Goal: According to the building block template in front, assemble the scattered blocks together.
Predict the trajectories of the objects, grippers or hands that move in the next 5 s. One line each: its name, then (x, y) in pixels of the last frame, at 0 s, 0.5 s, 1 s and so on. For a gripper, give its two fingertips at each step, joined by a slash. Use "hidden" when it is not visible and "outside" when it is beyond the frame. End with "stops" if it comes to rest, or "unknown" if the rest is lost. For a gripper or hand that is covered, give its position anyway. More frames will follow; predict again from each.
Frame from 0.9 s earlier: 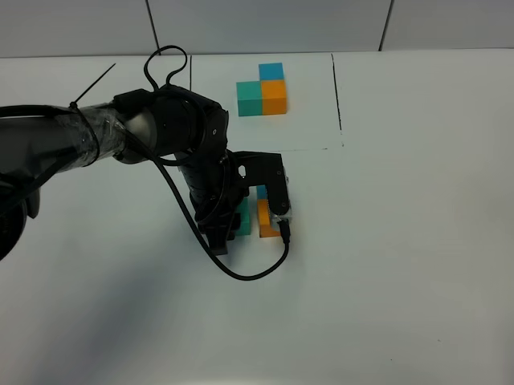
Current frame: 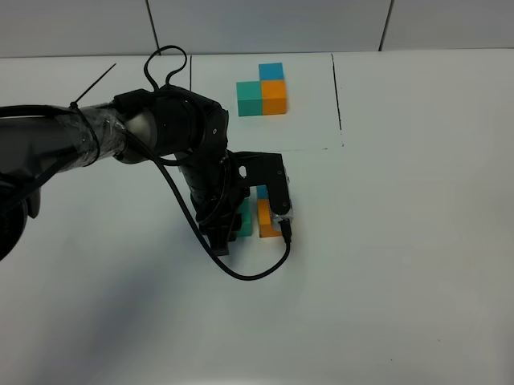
black robot gripper: (230, 238)/(232, 207) (230, 239)/(232, 207) (233, 240)/(235, 209) (235, 240)/(237, 208) (237, 240)/(239, 207) (238, 239)/(240, 207) (239, 239)/(240, 207) (239, 240)/(242, 208) (239, 232)/(241, 192) (235, 215)/(236, 169) (170, 143)/(158, 98)

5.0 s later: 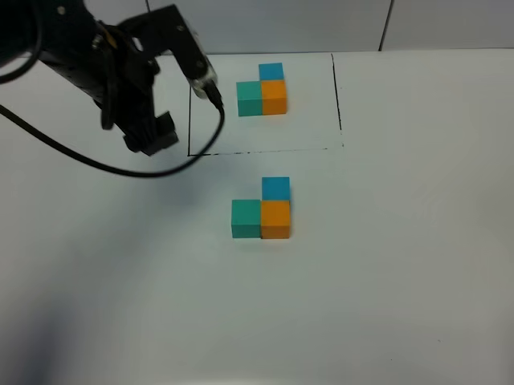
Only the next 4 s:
black robot gripper: (170, 143)/(158, 98) (61, 77)/(47, 38) outside outside outside outside outside outside outside

